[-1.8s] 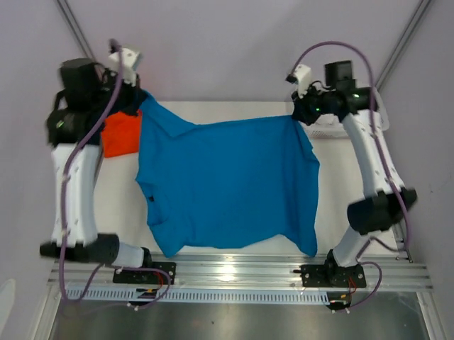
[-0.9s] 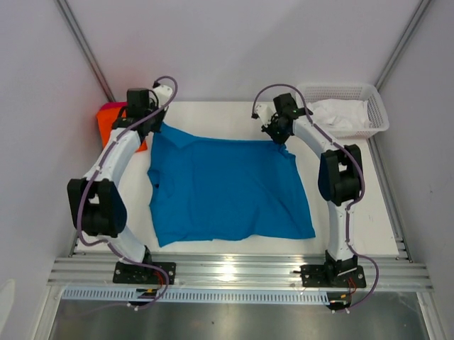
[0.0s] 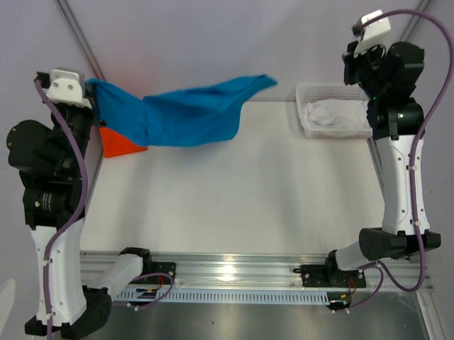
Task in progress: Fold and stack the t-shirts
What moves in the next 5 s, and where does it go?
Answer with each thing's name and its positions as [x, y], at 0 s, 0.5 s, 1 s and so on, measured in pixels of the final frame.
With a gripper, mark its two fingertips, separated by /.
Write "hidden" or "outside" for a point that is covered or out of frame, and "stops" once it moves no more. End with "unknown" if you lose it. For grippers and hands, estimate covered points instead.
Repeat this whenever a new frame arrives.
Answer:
blue t-shirt: [179, 115] [91, 181] [129, 186] [164, 180] [184, 183] [202, 214] [206, 224] [192, 202] [184, 192] stops
robot's left gripper: [92, 79]/[92, 79] [57, 107]/[57, 107] [127, 86]/[127, 86] [195, 90]/[195, 90] [165, 107]/[165, 107] [175, 115]/[175, 115] [164, 111]/[164, 111] [132, 108]/[132, 108] [138, 120]/[138, 120] [141, 132]/[141, 132] [142, 134]/[142, 134]
robot's right gripper: [345, 53]/[345, 53] [306, 90]/[312, 84] [237, 184]/[238, 177] [245, 169]/[250, 155] [248, 158]/[255, 145] [252, 160]/[258, 148] [251, 185]/[253, 172] [241, 211]/[241, 197] [218, 219]/[217, 209] [183, 256]/[178, 242] [185, 251]/[180, 237]

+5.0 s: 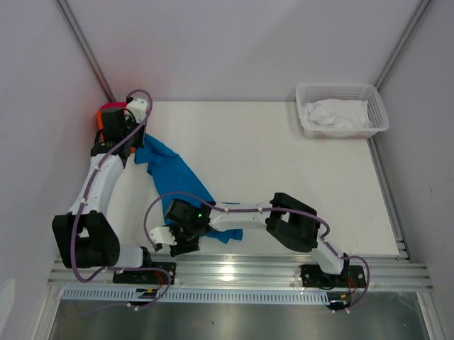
blue t-shirt: [184, 195] [185, 195] [188, 194] [206, 171] [219, 143] [217, 137] [216, 151] [220, 170] [227, 180] [205, 121] [205, 100]
robot's left gripper: [142, 134]/[142, 134] [143, 137]/[143, 137] [144, 137]/[144, 137] [144, 132]/[144, 132] [123, 99]/[123, 99] [96, 76]/[96, 76] [92, 92]/[92, 92] [75, 117]/[75, 117] [136, 83]/[136, 83] [144, 60]/[144, 60] [99, 37]/[99, 37]
robot's right gripper: [185, 251]/[180, 237] [180, 246]/[179, 243] [186, 231]/[186, 231] [238, 131]/[238, 131] [305, 104]/[305, 104] [341, 80]/[341, 80] [344, 97]/[344, 97] [362, 103]/[362, 103] [324, 108]/[324, 108] [305, 83]/[305, 83] [335, 47]/[335, 47]

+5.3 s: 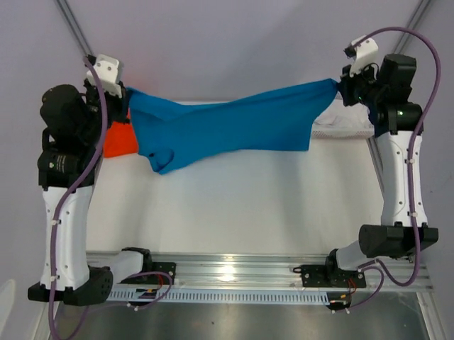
blue t-shirt: [224, 125] [224, 145] [229, 163] [234, 180] [236, 183] [236, 182] [236, 182] [233, 182] [233, 182] [233, 180] [231, 175]
white plastic basket: [342, 110] [342, 110] [342, 110] [342, 110] [341, 110] [339, 108] [334, 112] [325, 119] [330, 118] [341, 119] [343, 121]
crumpled white t-shirt: [337, 115] [337, 115] [337, 115] [337, 115] [337, 113] [336, 112] [332, 117] [324, 125] [328, 124] [338, 126] [340, 127]
robot's left gripper: [130, 88]/[130, 88] [28, 120]/[28, 120] [162, 103]/[162, 103] [176, 115]/[176, 115] [171, 106]/[171, 106] [169, 106]/[169, 106] [168, 106]/[168, 106] [167, 107]/[167, 107] stops
robot's right gripper: [339, 84]/[339, 84] [401, 65]/[401, 65] [332, 115]/[332, 115] [300, 141]/[300, 141] [296, 134]/[296, 134] [297, 133]/[297, 133] [280, 135]/[280, 135] [268, 129]/[268, 129] [277, 132]/[277, 132] [289, 124]/[289, 124] [279, 98]/[279, 98]

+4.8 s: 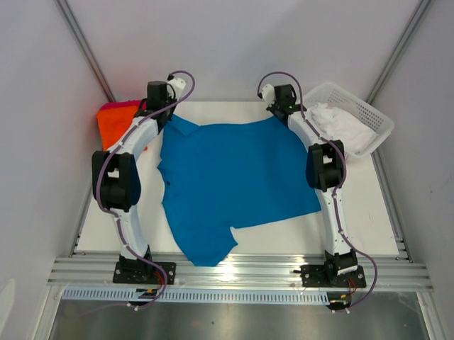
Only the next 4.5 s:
blue t-shirt: [233, 179] [229, 171] [230, 165] [231, 165] [231, 165] [233, 165] [235, 172] stops
robot's left gripper: [165, 109]/[165, 109] [162, 105]/[162, 105] [143, 100]/[165, 108] [142, 110]/[166, 115] [191, 162]/[206, 179] [183, 152]/[199, 168] [161, 132]/[182, 144] [162, 134]/[183, 146] stops
robot's right gripper: [286, 114]/[286, 114] [275, 88]/[275, 88] [289, 98]/[299, 84] [296, 100]/[316, 91] [265, 161]/[276, 143] [274, 162]/[282, 142] [267, 187]/[272, 166] [248, 174]/[254, 157] [290, 131]/[304, 113] [316, 134]/[325, 123]

